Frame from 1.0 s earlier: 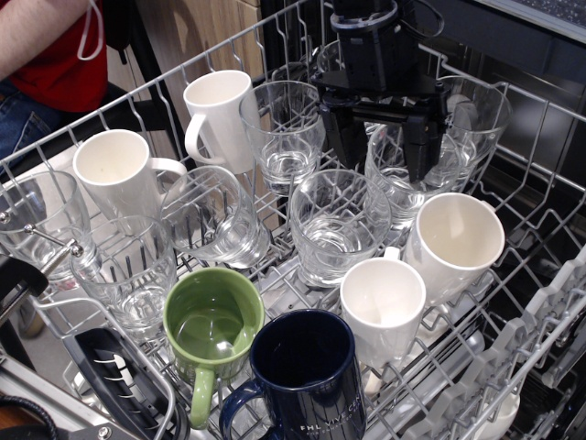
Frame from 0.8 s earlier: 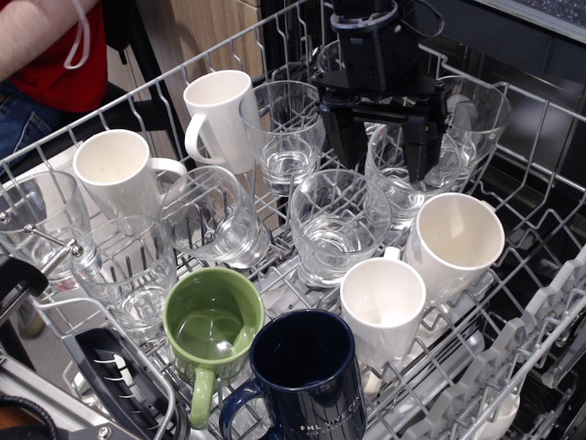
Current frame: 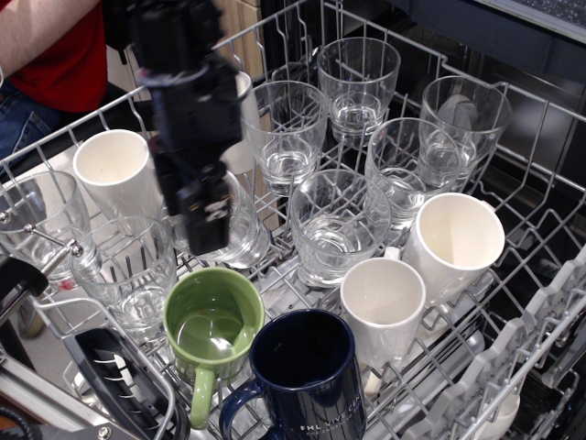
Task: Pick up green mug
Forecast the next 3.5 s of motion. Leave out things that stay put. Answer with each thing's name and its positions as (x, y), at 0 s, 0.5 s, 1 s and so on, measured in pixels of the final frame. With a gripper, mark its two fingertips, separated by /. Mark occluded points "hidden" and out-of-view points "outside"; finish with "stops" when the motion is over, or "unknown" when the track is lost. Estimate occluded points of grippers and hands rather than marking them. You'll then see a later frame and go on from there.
green mug: (213, 331) (213, 331) (213, 331) (213, 331) (213, 331) (211, 334) (201, 335) (199, 302)
black robot gripper: (201, 223)/(210, 250) (171, 255)/(176, 281) (181, 282)/(190, 305) (177, 301)/(190, 324) (181, 309)/(200, 329) (175, 300)/(188, 314) (161, 299)/(173, 313) (159, 263)/(170, 277)

